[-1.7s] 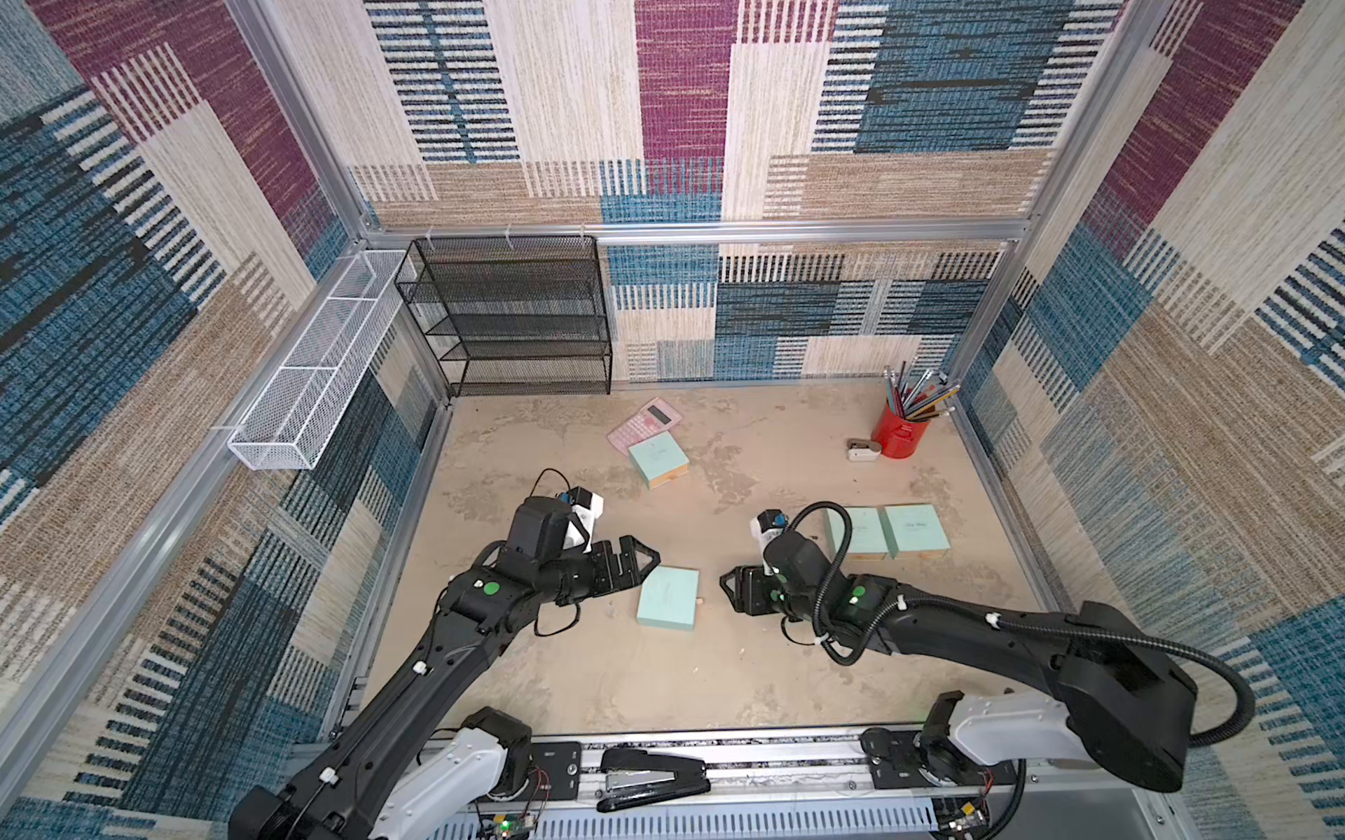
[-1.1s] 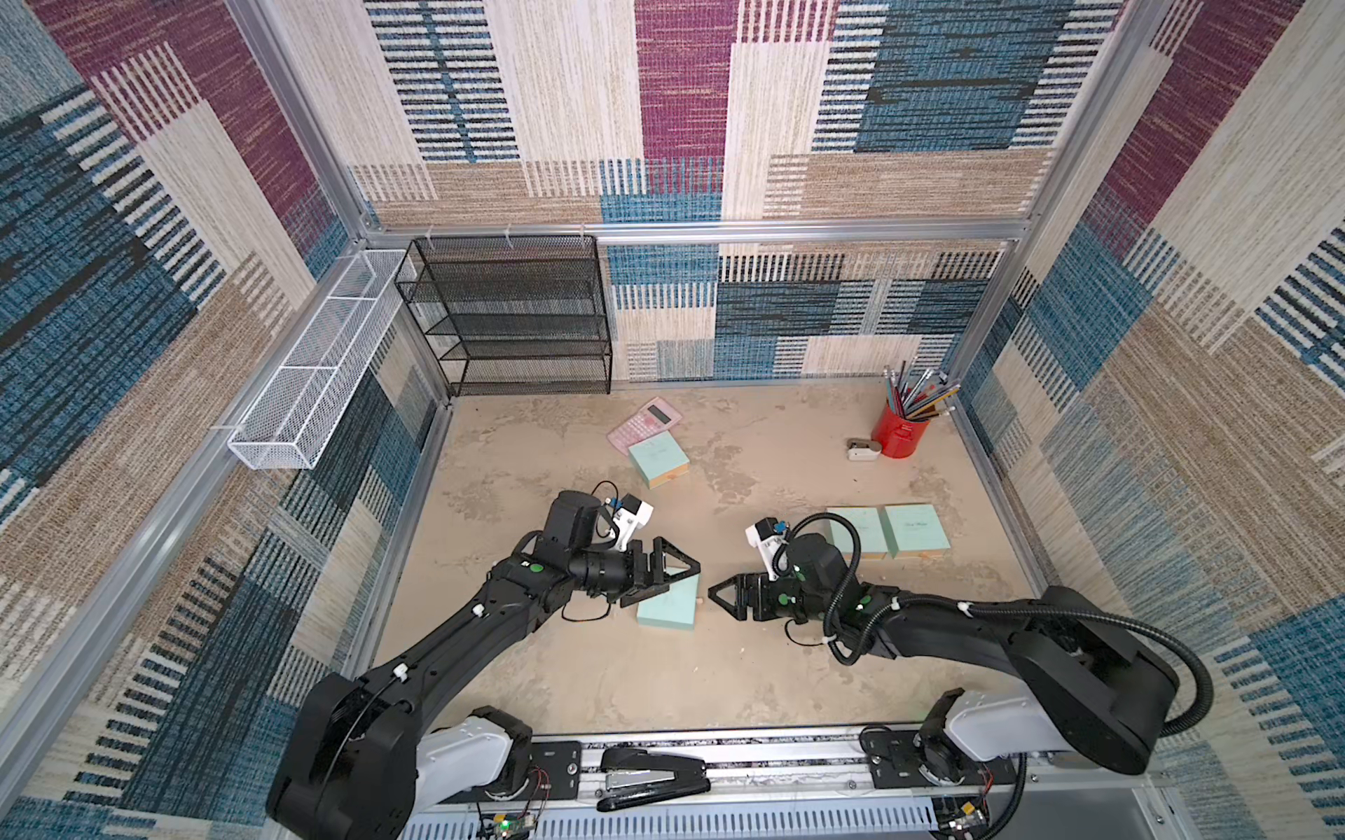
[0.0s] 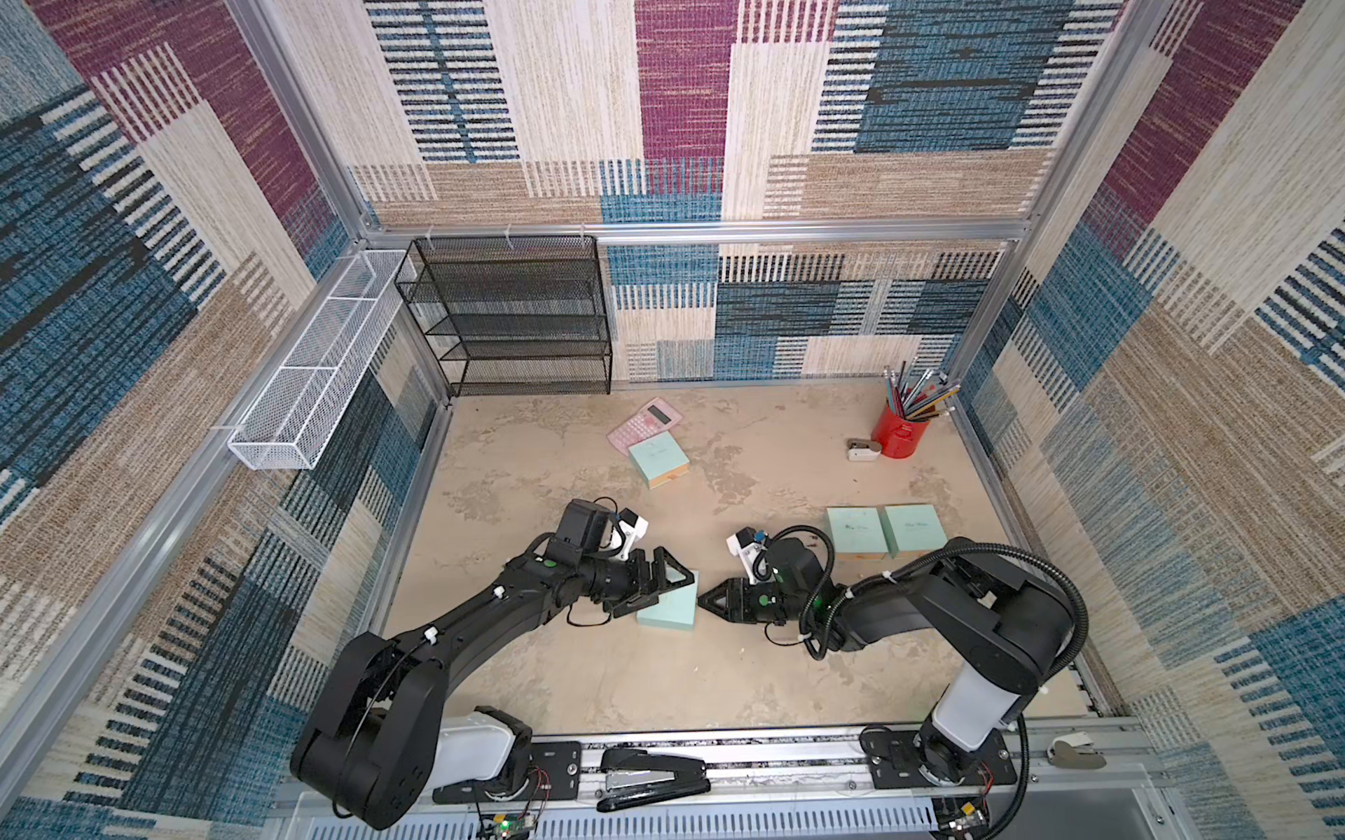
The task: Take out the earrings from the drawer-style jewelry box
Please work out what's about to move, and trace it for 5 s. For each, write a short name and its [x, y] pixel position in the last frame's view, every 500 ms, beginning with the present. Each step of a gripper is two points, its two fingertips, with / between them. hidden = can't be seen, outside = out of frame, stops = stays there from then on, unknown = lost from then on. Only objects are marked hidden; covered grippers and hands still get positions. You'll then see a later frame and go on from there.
robot's right gripper: [698, 602]/[708, 603] [697, 603]/[705, 604] [694, 602]/[700, 602] [694, 601]/[696, 601] [699, 603]/[700, 603] [710, 608]/[711, 608] [721, 607]/[722, 607] [729, 609]/[730, 610] [735, 610]/[736, 611] [735, 611]/[736, 611] [735, 585]/[744, 586]

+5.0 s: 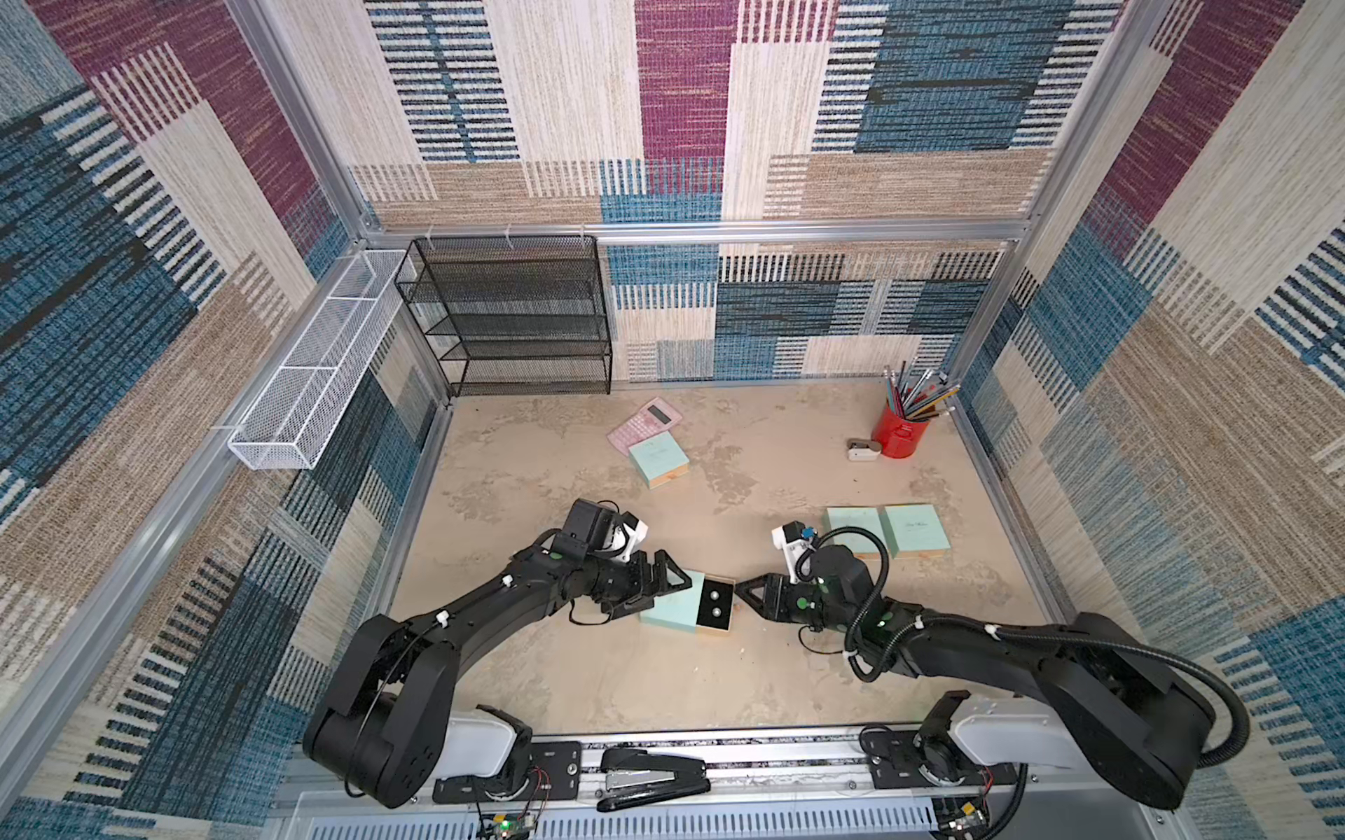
robot's left gripper: [654, 602]/[690, 584] [647, 570]/[683, 562] [616, 568]/[660, 574] stops
robot's right gripper: [735, 589]/[743, 591] [727, 565]/[750, 563] [702, 584]/[724, 580] [704, 590]/[723, 586] [706, 597]/[722, 594] [705, 596]/[715, 594] [703, 589]/[711, 587] [703, 593]/[711, 592] [704, 595]/[711, 593] [702, 586]/[709, 584] [753, 563]/[760, 563]

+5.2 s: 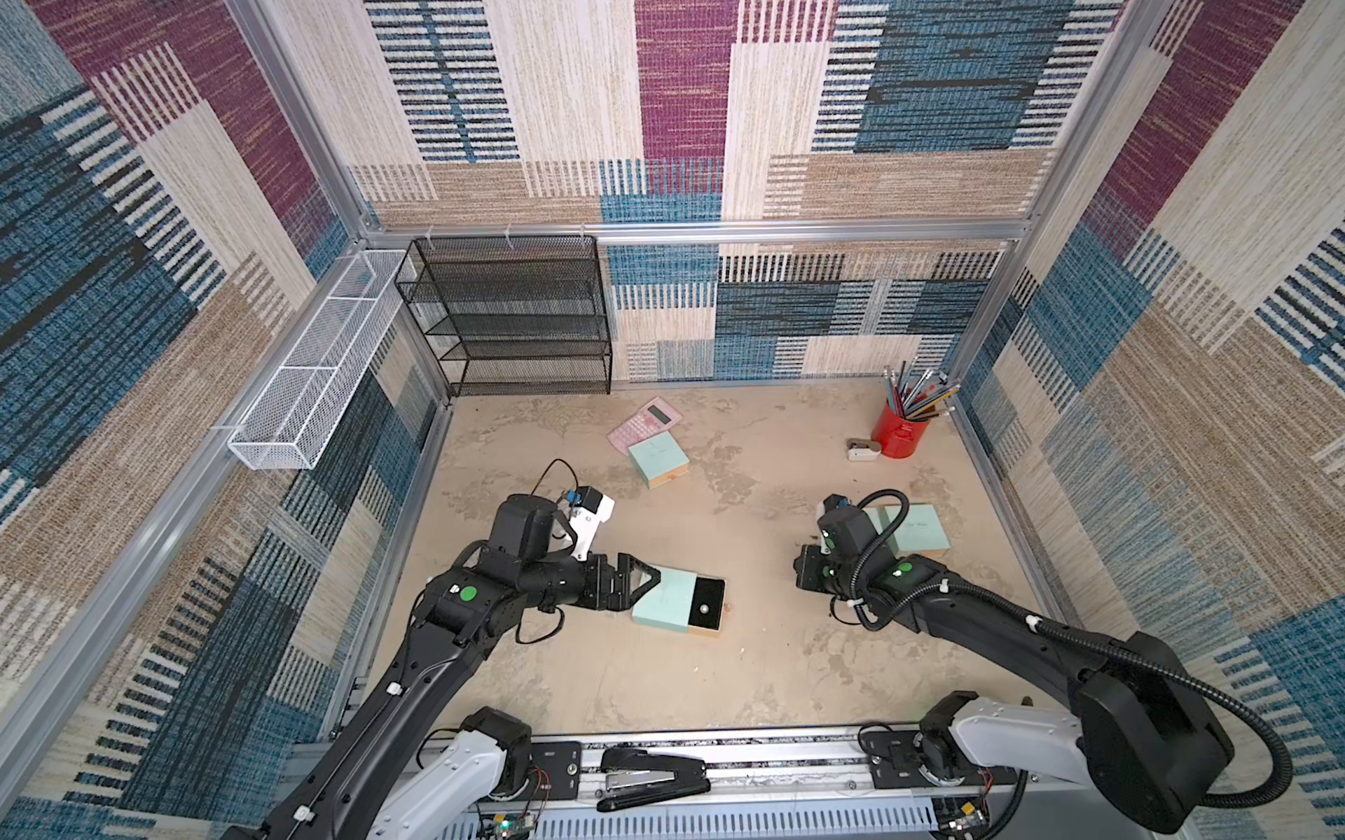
robot's right gripper: [794, 565]/[800, 566] [809, 576]/[816, 577] [811, 574]/[818, 576] [808, 573]/[815, 575] [810, 579]/[817, 581] [806, 576]/[816, 578] [803, 575]/[818, 578] [802, 555]/[821, 559] [705, 582]/[724, 577] [687, 602]/[706, 596] [693, 606]/[712, 600]

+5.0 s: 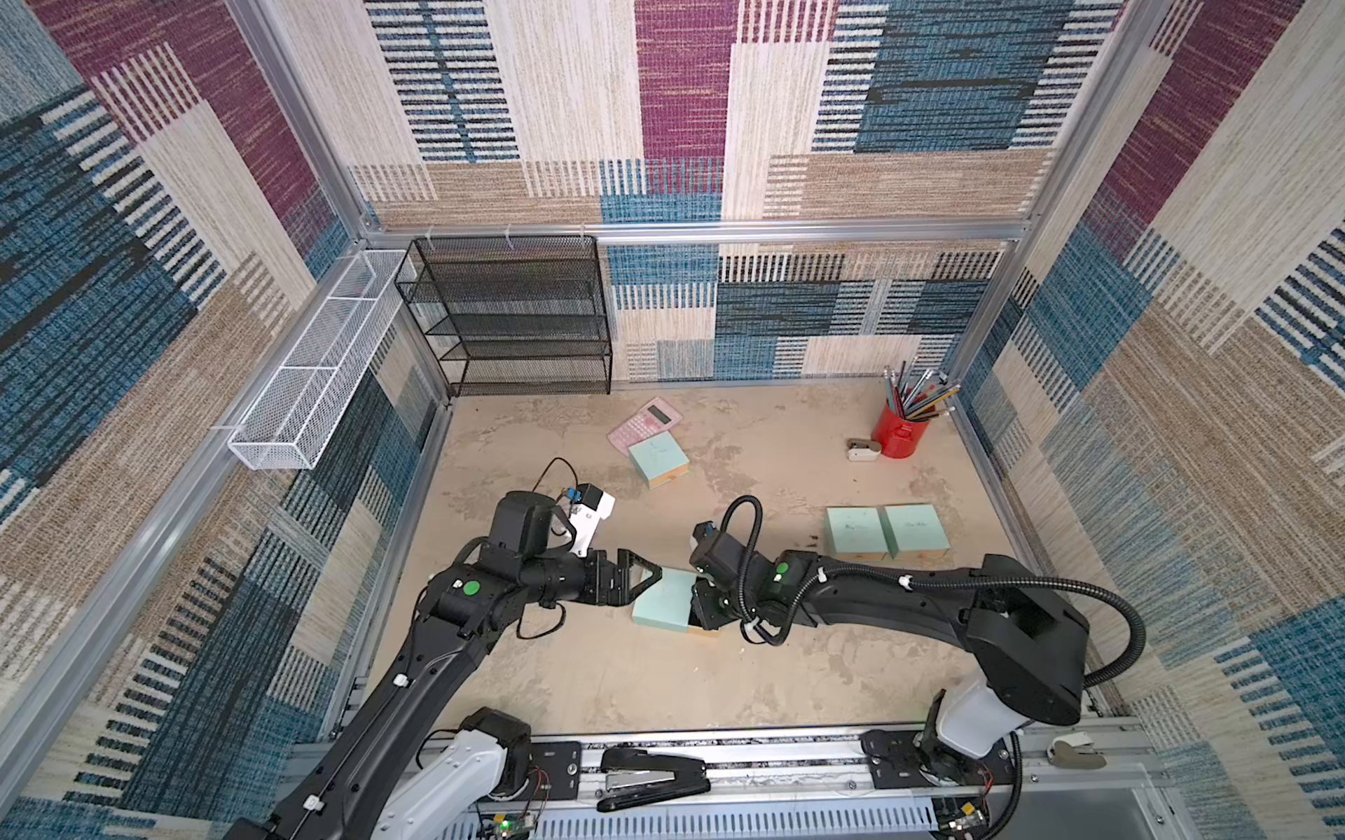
robot's left gripper: [619, 570]/[660, 573] [619, 570]/[659, 572] [618, 568]/[658, 569] [618, 567]/[658, 568] [619, 568]/[658, 568] [619, 568]/[658, 569] [627, 571]/[664, 574] [657, 583]/[692, 599] stops
robot's right gripper: [693, 606]/[712, 599] [695, 610]/[712, 604] [696, 615]/[713, 608] [702, 612]/[711, 608] [704, 609]/[711, 606] [703, 601]/[711, 598] [774, 580]/[781, 580] [788, 579]/[795, 580] stops

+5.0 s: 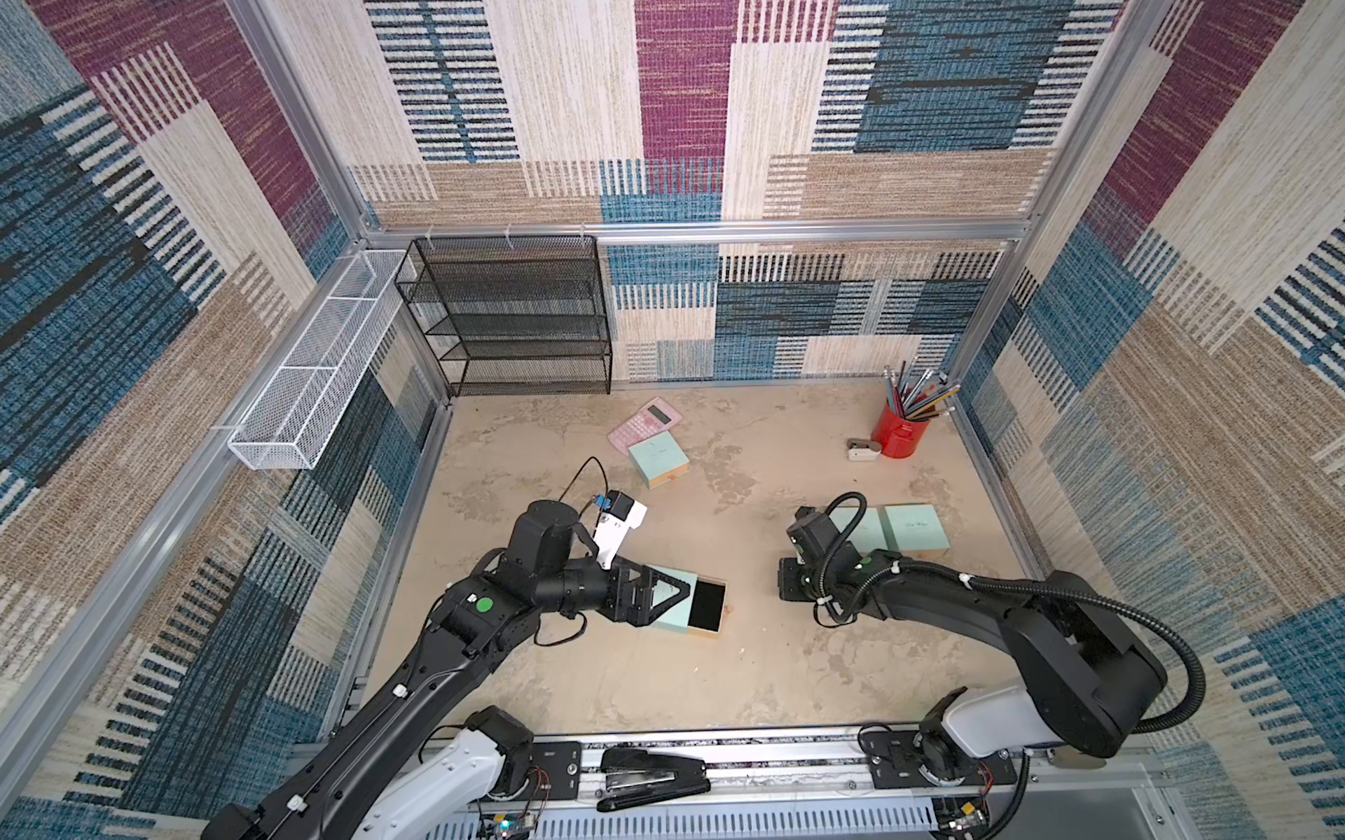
robot's left gripper: [651, 575]/[688, 590] [650, 574]/[687, 588] [647, 574]/[685, 585] [610, 584]/[648, 562] [639, 573]/[666, 545] [653, 570]/[676, 542] [628, 549]/[655, 523] [631, 586]/[661, 555] [651, 578]/[677, 549] [641, 571]/[667, 542] [632, 627]/[661, 596]
robot's right gripper: [780, 579]/[793, 580] [781, 575]/[796, 576] [772, 553]/[792, 554] [714, 613]/[748, 610] [693, 615]/[729, 615] [680, 610]/[714, 609] [681, 609]/[715, 607] [677, 611]/[711, 609] [662, 609]/[696, 607] [676, 598]/[711, 596] [680, 563]/[718, 558]

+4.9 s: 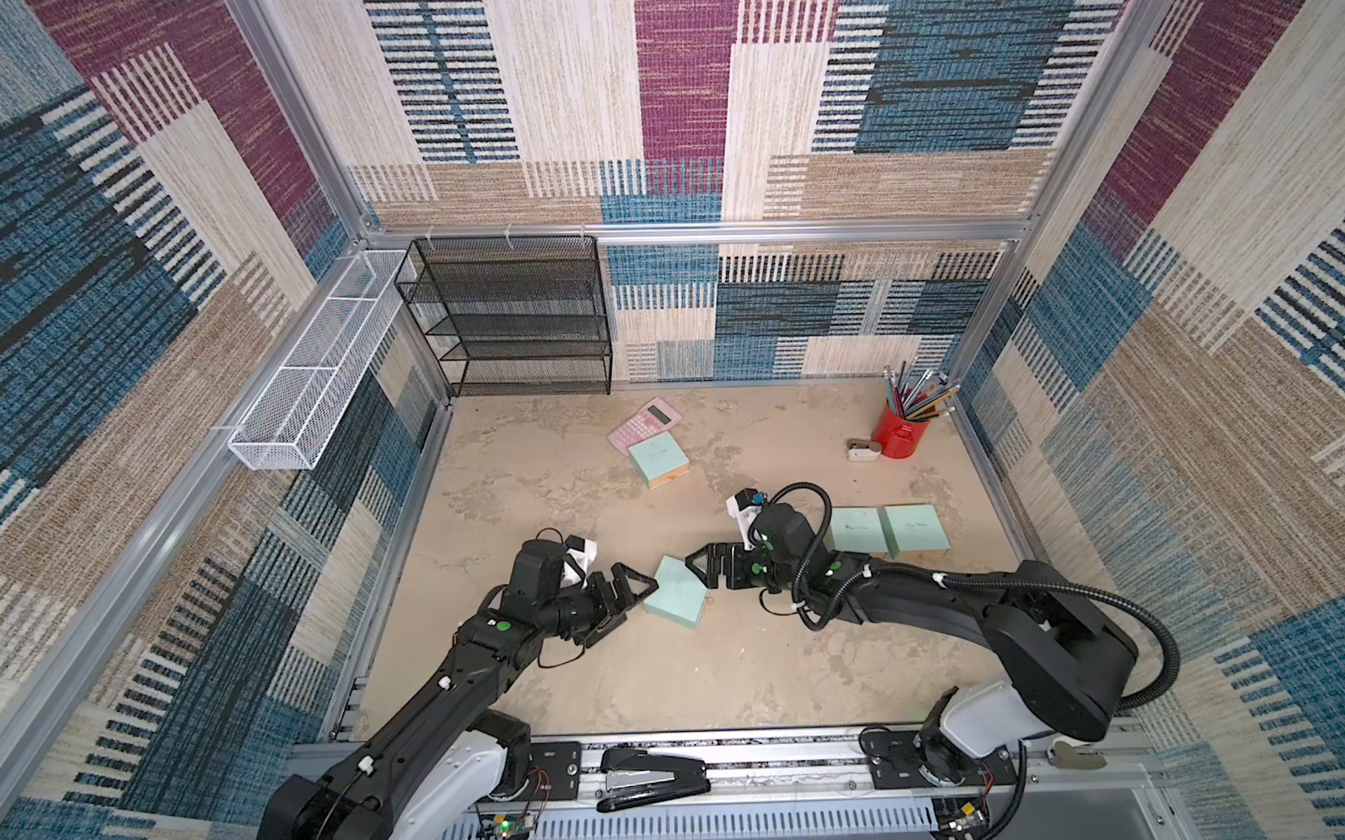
mint drawer-style jewelry box: [679, 592] [677, 592] [681, 594] [675, 596] [668, 595] [668, 594] [668, 594] [666, 594] [677, 588] [729, 558] [771, 533]
robot's left gripper: [626, 613]/[656, 584] [647, 613]/[673, 579] [637, 586]/[663, 554] [581, 592]/[621, 566] [586, 599]/[626, 575] [591, 602]/[630, 578] [593, 602]/[631, 579] [582, 594]/[624, 572] [579, 598]/[622, 575] [579, 595]/[622, 573] [627, 562]/[662, 563]
robot's right gripper: [686, 562]/[725, 560] [676, 588]/[708, 580] [666, 574]/[711, 571] [652, 570]/[704, 577] [647, 582]/[702, 587] [648, 581]/[703, 583] [642, 582]/[698, 581] [636, 584]/[691, 582] [638, 587]/[693, 584] [660, 574]/[711, 566] [754, 516]/[804, 515]

